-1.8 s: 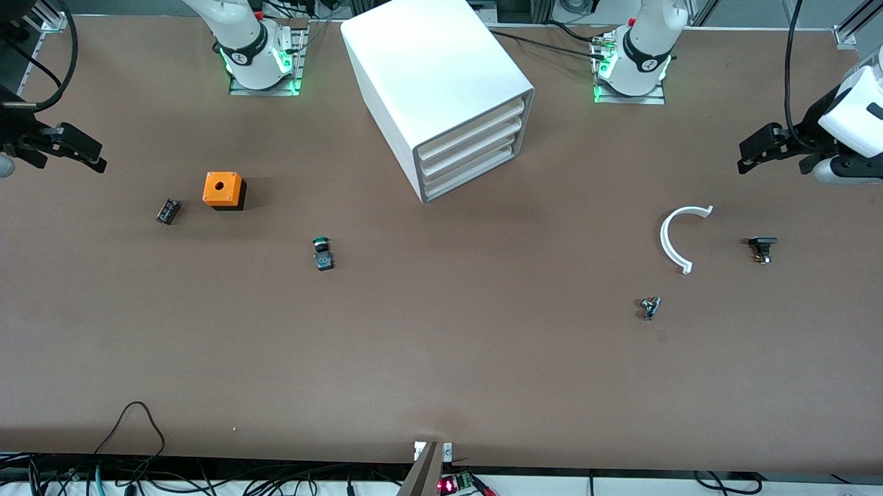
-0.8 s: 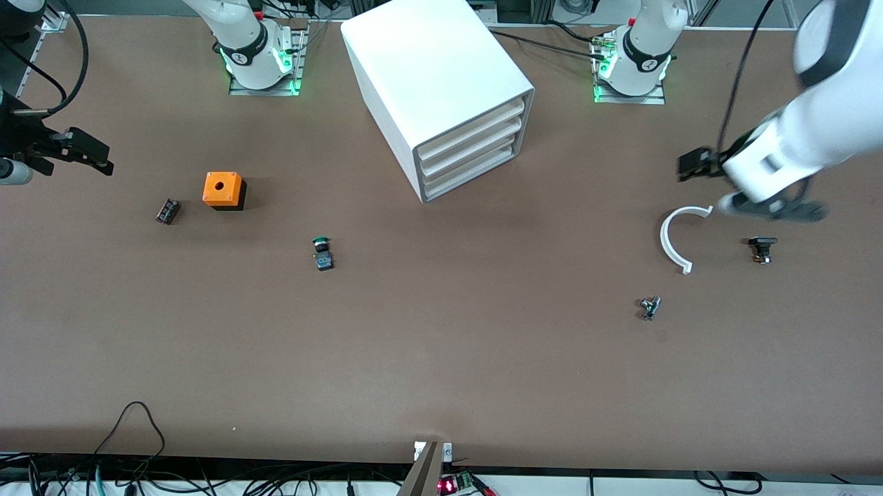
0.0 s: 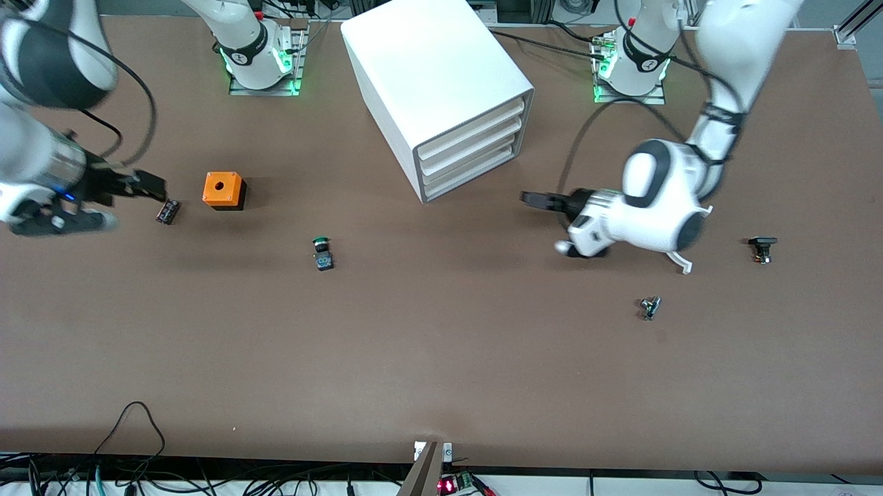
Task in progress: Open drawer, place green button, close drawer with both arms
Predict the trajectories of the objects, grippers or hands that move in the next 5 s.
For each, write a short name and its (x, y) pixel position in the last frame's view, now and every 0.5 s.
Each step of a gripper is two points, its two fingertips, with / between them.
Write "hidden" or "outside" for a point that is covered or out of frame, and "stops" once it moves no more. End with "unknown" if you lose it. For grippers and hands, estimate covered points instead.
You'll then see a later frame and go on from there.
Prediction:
white drawer: (450, 136) (450, 136) (450, 136) (450, 137) (451, 138) (476, 171) (484, 183) stops
robot's left gripper: (519, 195)/(547, 197) (469, 169)/(496, 170) (463, 159)/(489, 161) (462, 154)/(486, 157) (467, 153)/(479, 157) (500, 202)/(510, 204) (521, 235)/(547, 239) (664, 244)/(699, 250) (747, 177)/(801, 179) stops
robot's right gripper: (115, 203)/(164, 199) (194, 232)/(238, 225) (262, 252)/(301, 244) (294, 261)/(331, 253) (300, 266)/(336, 259) (303, 266)/(336, 261) (315, 263)/(333, 261) (322, 271)/(338, 269) (320, 283)/(338, 277) (395, 268)/(407, 252) (447, 241)/(449, 223)

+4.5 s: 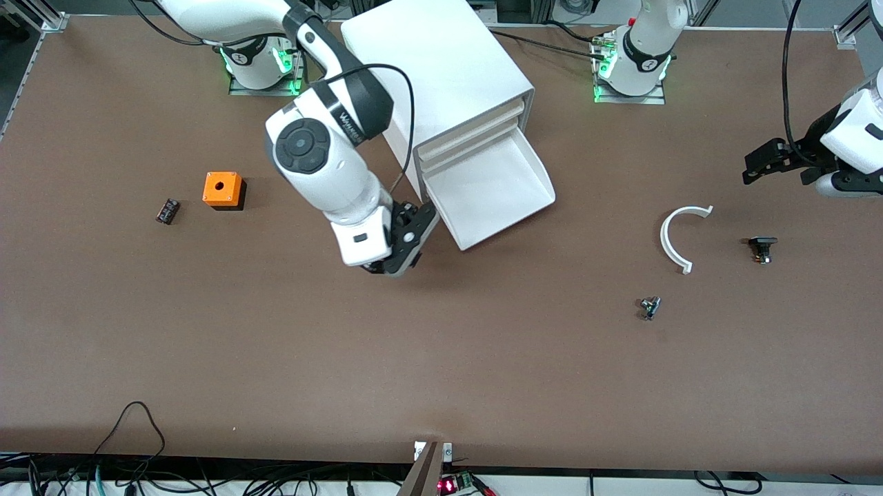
white drawer: (484, 183) (484, 183) (484, 183) (484, 183) (484, 183) (484, 183) (484, 183) (484, 183) (481, 178) (460, 151) (450, 136)
robot's left gripper: (746, 179)/(800, 180) (747, 182)/(800, 182) (747, 184)/(800, 184) (748, 188)/(801, 188) (749, 189)/(802, 189) (747, 193)/(800, 193) (625, 256)/(667, 246) (531, 272)/(563, 257) (504, 223)/(537, 212) (483, 182)/(517, 176) (473, 172)/(508, 168)
robot's right gripper: (401, 266)/(412, 249) (452, 238)/(453, 220) (489, 210)/(484, 194) (496, 199)/(491, 184) (501, 193)/(496, 178) (505, 206)/(499, 171) (400, 268)/(421, 227) (284, 300)/(329, 278) (182, 252)/(235, 261) (44, 237)/(93, 255) (42, 204)/(95, 213)

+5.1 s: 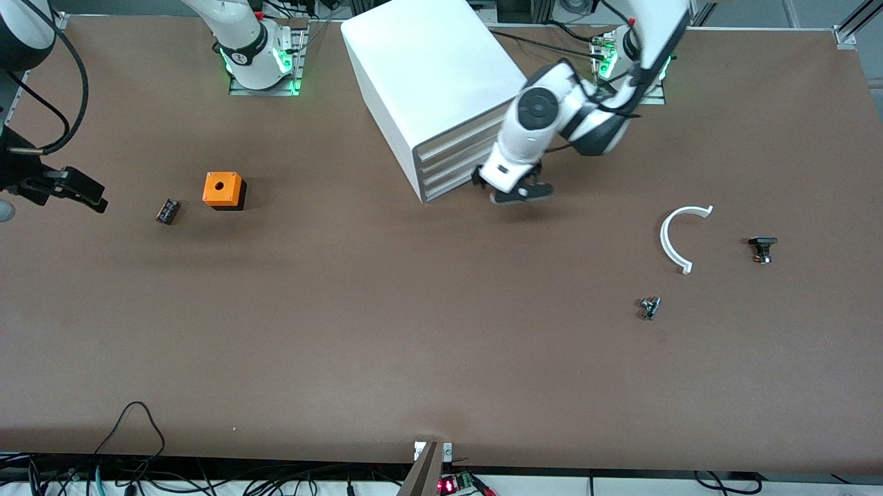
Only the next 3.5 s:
robot's left gripper: (482, 184)/(517, 179) (585, 225)/(625, 214) (713, 164)/(768, 162) (754, 159)/(812, 159) stops
robot's right gripper: (47, 201)/(101, 208) (52, 191)/(105, 197) (59, 162)/(111, 167) stops

